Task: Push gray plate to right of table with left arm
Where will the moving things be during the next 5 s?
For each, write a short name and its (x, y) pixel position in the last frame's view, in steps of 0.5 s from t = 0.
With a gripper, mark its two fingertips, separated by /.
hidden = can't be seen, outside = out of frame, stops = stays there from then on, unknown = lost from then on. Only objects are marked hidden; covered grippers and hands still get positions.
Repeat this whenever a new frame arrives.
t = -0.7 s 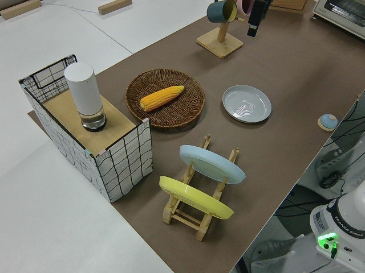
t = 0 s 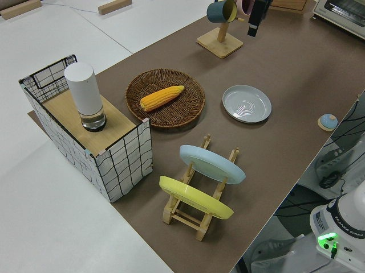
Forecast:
gray plate: (247, 104) (247, 104) (247, 104) (247, 104) (247, 104) (247, 104) (247, 104) (247, 104) (247, 104) (248, 103) (253, 98)
black robot gripper: (251, 36)/(252, 35) (251, 41)/(252, 39) (250, 45)/(251, 43) (247, 57)/(249, 56) (241, 85)/(242, 84) (234, 110)/(236, 108) (231, 117)/(232, 116) (229, 123)/(231, 121) (231, 123)/(232, 121) (235, 120)/(236, 118) (244, 114)/(245, 112)

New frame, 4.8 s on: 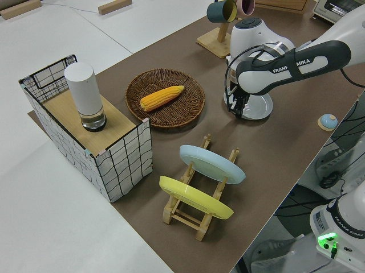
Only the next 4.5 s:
gray plate: (248, 102) (262, 92) (275, 82) (287, 73) (293, 68) (298, 64) (301, 61) stops
black robot gripper: (238, 118)/(239, 117) (253, 108)/(254, 106) (268, 98)/(269, 96) (281, 89)/(282, 87) (287, 85)/(288, 83) (293, 81)/(294, 80) (295, 79)/(297, 77) (287, 73)/(288, 72) (266, 65)/(268, 63) (246, 56)/(248, 55)

